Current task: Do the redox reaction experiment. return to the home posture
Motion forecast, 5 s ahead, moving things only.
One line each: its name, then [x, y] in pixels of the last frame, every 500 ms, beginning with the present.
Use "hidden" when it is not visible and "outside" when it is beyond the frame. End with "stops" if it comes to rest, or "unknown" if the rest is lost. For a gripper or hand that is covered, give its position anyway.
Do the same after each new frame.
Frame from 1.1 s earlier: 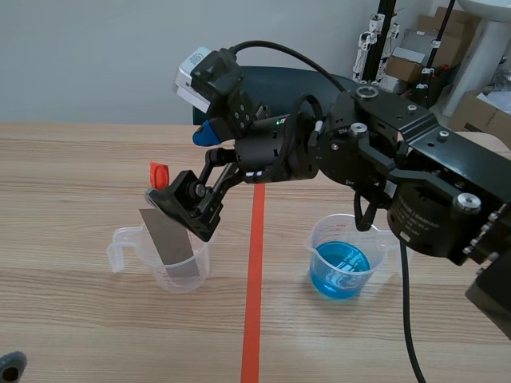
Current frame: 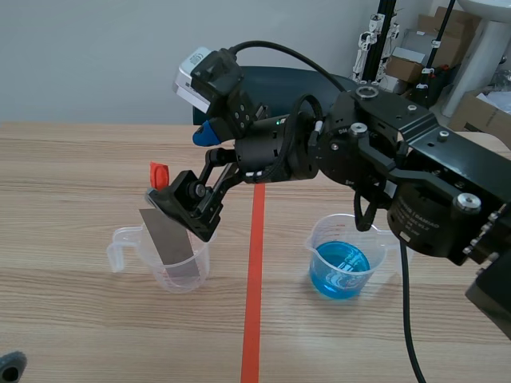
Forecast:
metal sheet with red clip: [168, 228] [167, 239] [167, 252] stops
robot's left gripper: outside outside outside [36, 227] [58, 208] [67, 266] [64, 268] [81, 236] [85, 227] [87, 231] [88, 226]
robot's right gripper: [188, 160] [170, 129] [179, 92] [286, 64] [367, 130] [431, 123] [481, 151] [484, 155] [454, 147] [450, 161] [455, 159]

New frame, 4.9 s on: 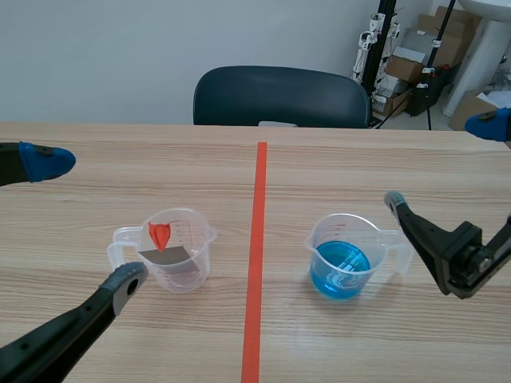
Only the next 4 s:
robot's left gripper: [88, 226] [88, 226] [92, 205] [94, 184] stops

